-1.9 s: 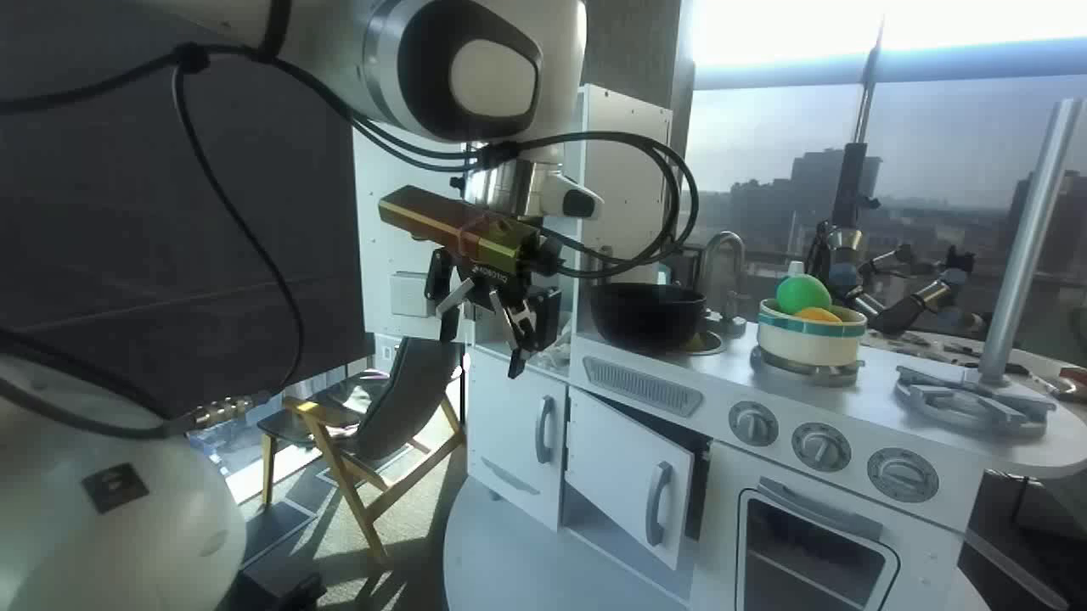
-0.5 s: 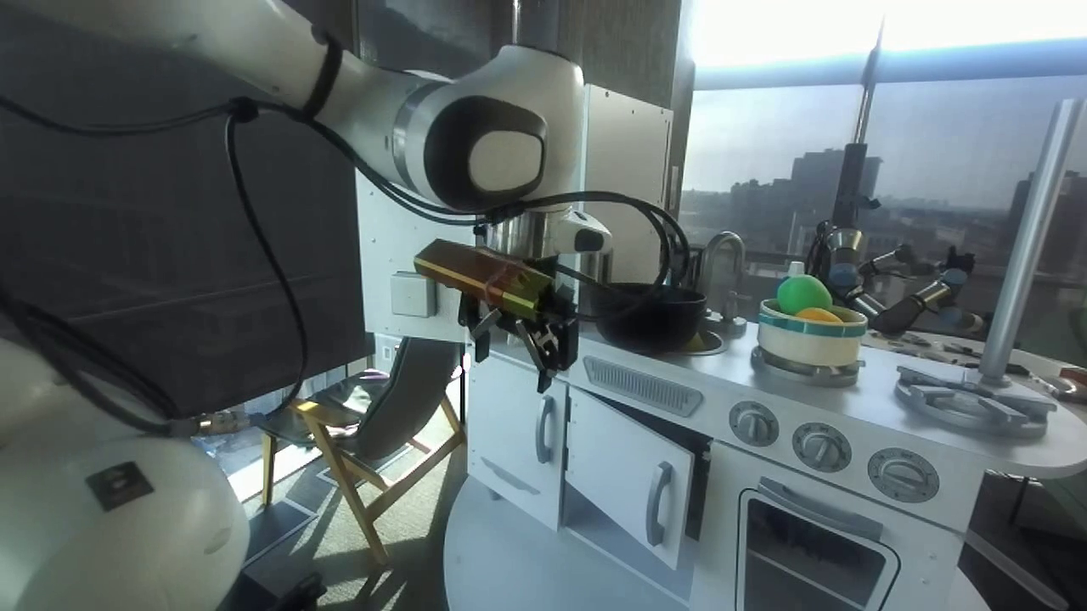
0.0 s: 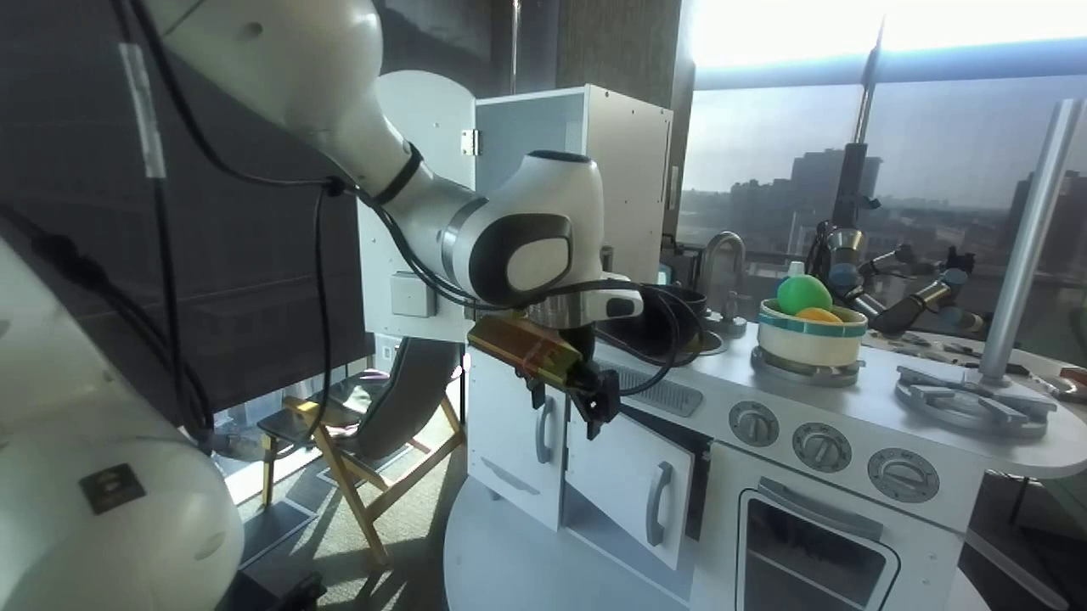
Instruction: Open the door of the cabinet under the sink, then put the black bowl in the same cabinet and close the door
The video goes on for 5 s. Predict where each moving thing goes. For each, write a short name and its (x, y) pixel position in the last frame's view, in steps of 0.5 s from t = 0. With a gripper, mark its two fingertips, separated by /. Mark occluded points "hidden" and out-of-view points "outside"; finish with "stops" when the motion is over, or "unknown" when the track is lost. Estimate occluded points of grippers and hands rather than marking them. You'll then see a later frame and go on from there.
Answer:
white cabinet door with gray handle: (627, 472) (627, 472) (627, 472) (627, 472) (622, 475) (615, 479) (609, 483) (600, 487) stops
gripper: (592, 434)/(541, 408) (647, 472)/(595, 442) (665, 506)/(613, 472) (665, 511)/(615, 478) (662, 499)/(634, 482) (655, 503)/(646, 498) (637, 505)/(601, 483) (604, 508)/(556, 475) (611, 498)/(555, 480) (669, 428)/(607, 434) (738, 384)/(681, 406)

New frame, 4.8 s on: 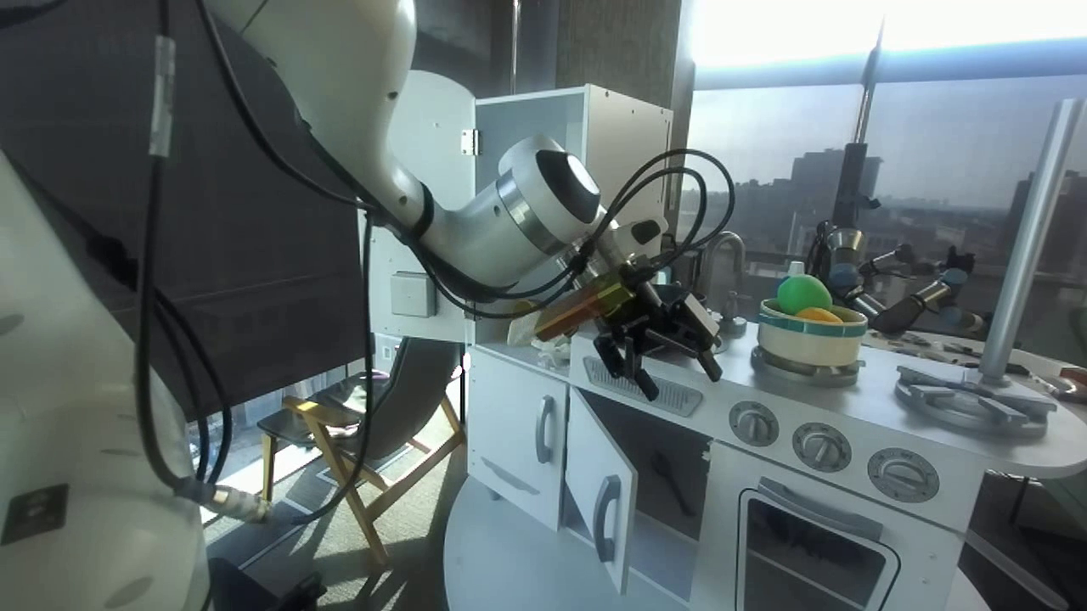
white cabinet door with gray handle: (600, 487) (600, 487) (574, 490) (542, 479) (509, 467) (502, 458) (500, 449) (498, 440) stops
gripper: (714, 377)/(655, 396) (743, 439)/(685, 455) (683, 481)/(627, 480) (644, 464)/(590, 463) (571, 459)/(518, 452) (560, 446)/(509, 439) (609, 389)/(560, 377) (656, 315)/(615, 296) (641, 303)/(612, 283) (638, 329)/(611, 306) (640, 344)/(613, 321)

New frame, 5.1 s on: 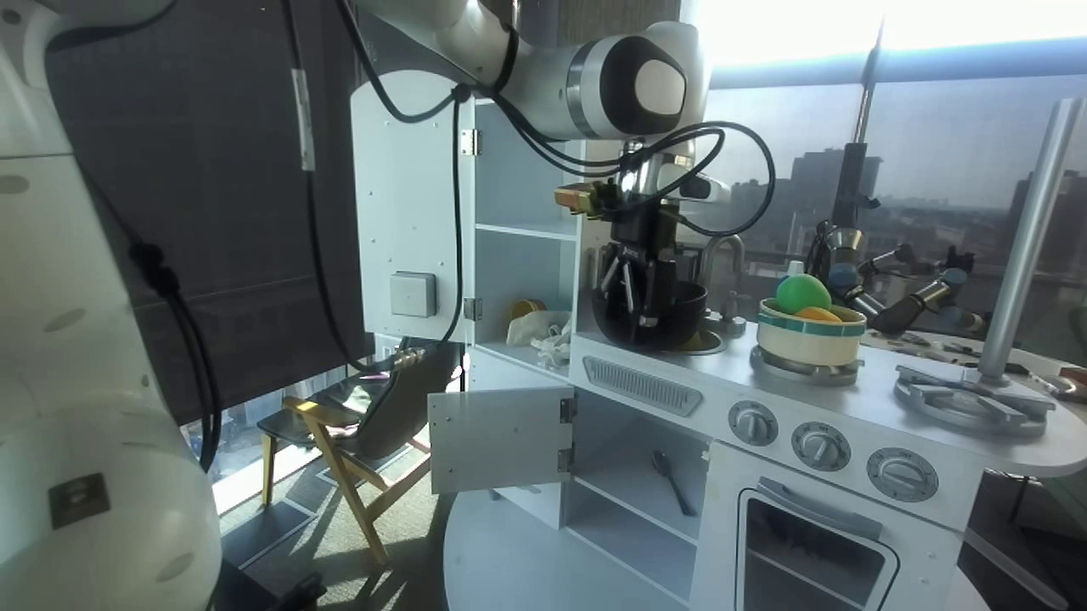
black bowl: (649, 316) (649, 316) (649, 316) (649, 316) (650, 309) (631, 314) (618, 320) (605, 326) (584, 342) (539, 385) (503, 425)
gripper: (641, 345)/(613, 323) (650, 319)/(621, 301) (644, 310)/(621, 288) (641, 335)/(623, 314) (638, 332)/(632, 324) (644, 329)/(641, 326) (638, 328)/(636, 326) (636, 331)/(633, 329) (604, 344)/(601, 341) (548, 394)/(545, 391) (526, 451)/(523, 447)

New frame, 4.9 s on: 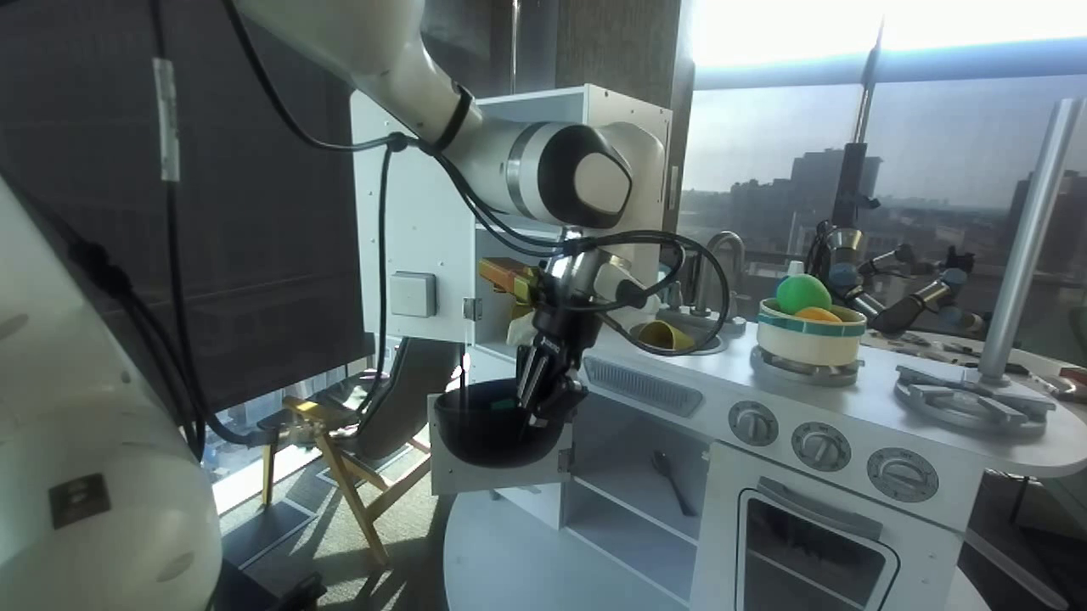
black bowl: (499, 423) (523, 443) (547, 464) (569, 483) (569, 480) (584, 480) (605, 474) (624, 470) (632, 470) stops
gripper: (527, 444)/(523, 441) (528, 490)/(525, 486) (558, 504)/(555, 499) (589, 512)/(586, 507) (582, 509)/(580, 505) (602, 512)/(600, 508) (617, 513)/(616, 508) (619, 502)/(619, 497) (626, 499)/(626, 486) (624, 510)/(624, 473) (617, 516)/(617, 471)

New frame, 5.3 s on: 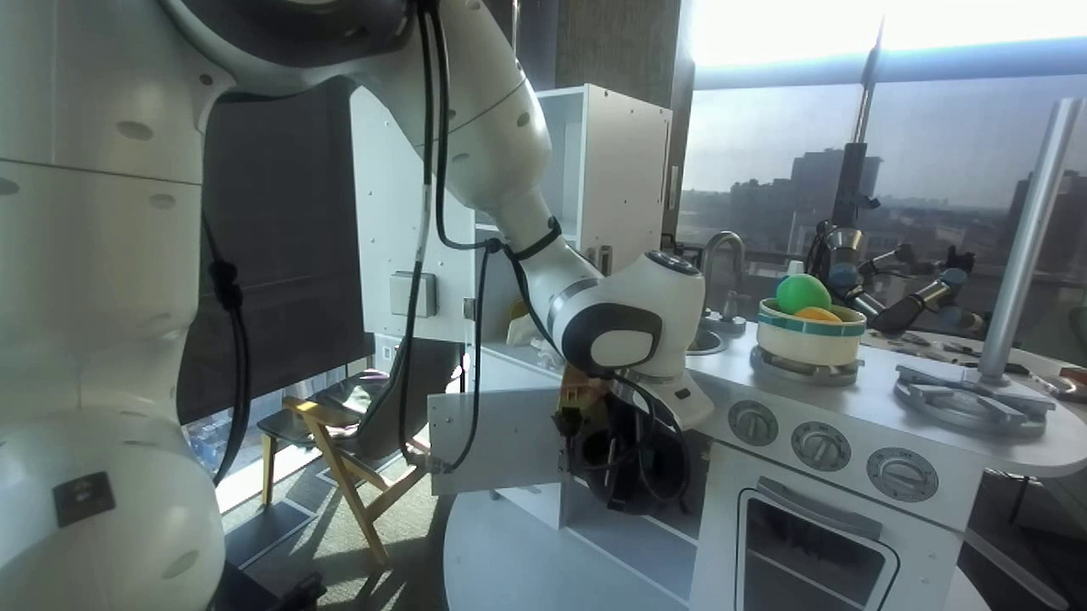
white cabinet door with gray handle: (498, 440) (498, 440) (498, 440) (498, 440) (498, 440) (498, 440) (499, 446) (514, 461) (542, 479) (568, 491) (586, 491)
gripper: (614, 508)/(613, 462) (599, 468)/(598, 423) (538, 416)/(524, 374) (469, 390)/(447, 354) (440, 375)/(413, 343) (436, 395)/(407, 365) (460, 407)/(428, 379) (492, 413)/(456, 387) (516, 443)/(479, 416) (549, 458)/(512, 432) (584, 464)/(548, 438)

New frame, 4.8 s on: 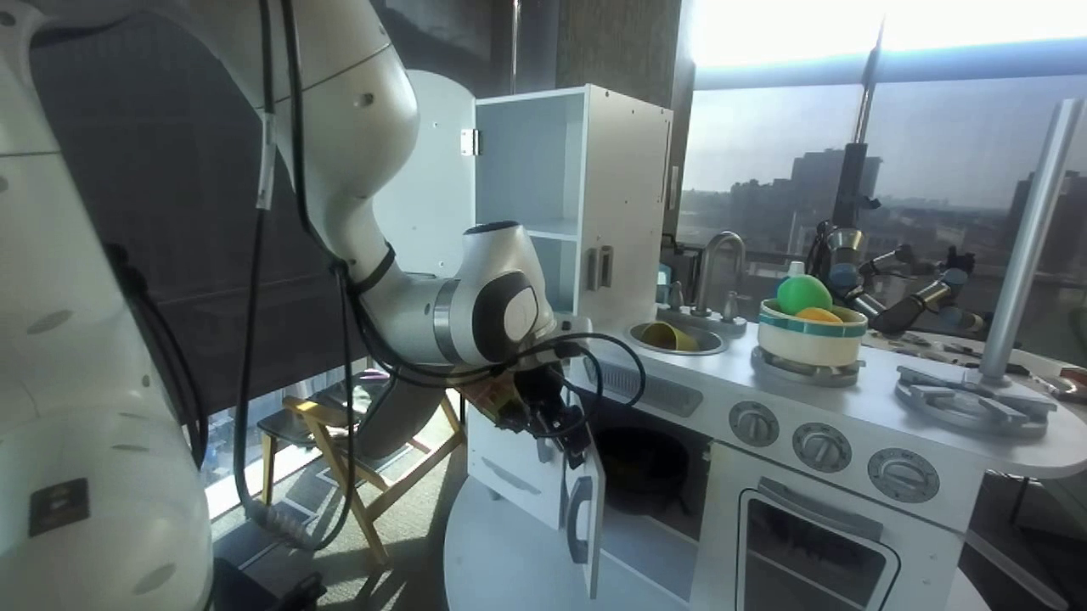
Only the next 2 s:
white cabinet door with gray handle: (581, 492) (594, 489) (607, 481) (621, 473) (635, 465)
gripper: (574, 462)/(539, 436) (590, 462)/(555, 437) (621, 462)/(584, 440) (636, 455)/(599, 436) (642, 464)/(605, 445)

